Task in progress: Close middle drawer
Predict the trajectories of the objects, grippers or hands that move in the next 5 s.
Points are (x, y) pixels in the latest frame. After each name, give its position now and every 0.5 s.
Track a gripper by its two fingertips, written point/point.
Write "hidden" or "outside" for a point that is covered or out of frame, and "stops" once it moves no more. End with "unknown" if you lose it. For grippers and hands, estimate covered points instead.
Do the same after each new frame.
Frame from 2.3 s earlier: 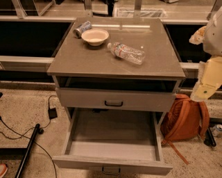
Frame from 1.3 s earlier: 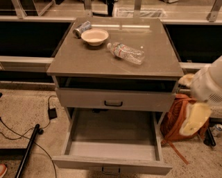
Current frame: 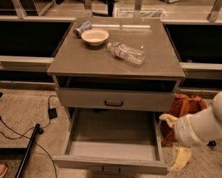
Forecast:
gray drawer with black handle: (112, 142) (112, 142) (112, 142) (112, 142) (112, 142) (112, 142) (112, 142) (112, 141) (113, 140) (113, 140) (113, 137)
robot gripper with yellow fingers: (160, 118)/(169, 170) (154, 129)/(164, 176) (151, 134)/(162, 177) (147, 139)/(158, 177) (138, 154)/(146, 177) (132, 167)/(137, 177) (128, 173)/(131, 177) (125, 174)/(126, 177) (124, 173)/(125, 177) (124, 168)/(125, 177) (124, 164)/(125, 177)

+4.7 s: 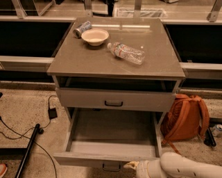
gray drawer with black handle: (113, 139) (113, 136) (113, 133) (113, 130) (113, 130) (114, 130) (114, 129) (114, 124) (114, 122) stops
robot gripper with yellow fingers: (124, 167)/(125, 177) (125, 162)/(125, 177) (126, 158)/(126, 176) (127, 156)/(127, 171) (128, 156)/(128, 159) (128, 152)/(128, 158) (128, 147)/(126, 162) (131, 135)/(126, 168) (131, 132)/(125, 167) (127, 135)/(122, 157) (123, 139)/(122, 146)

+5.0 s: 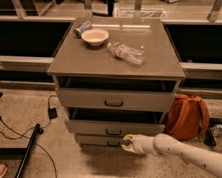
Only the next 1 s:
robot gripper with yellow fingers: (123, 139)/(122, 146) (126, 131)/(122, 149) (130, 123)/(123, 154)

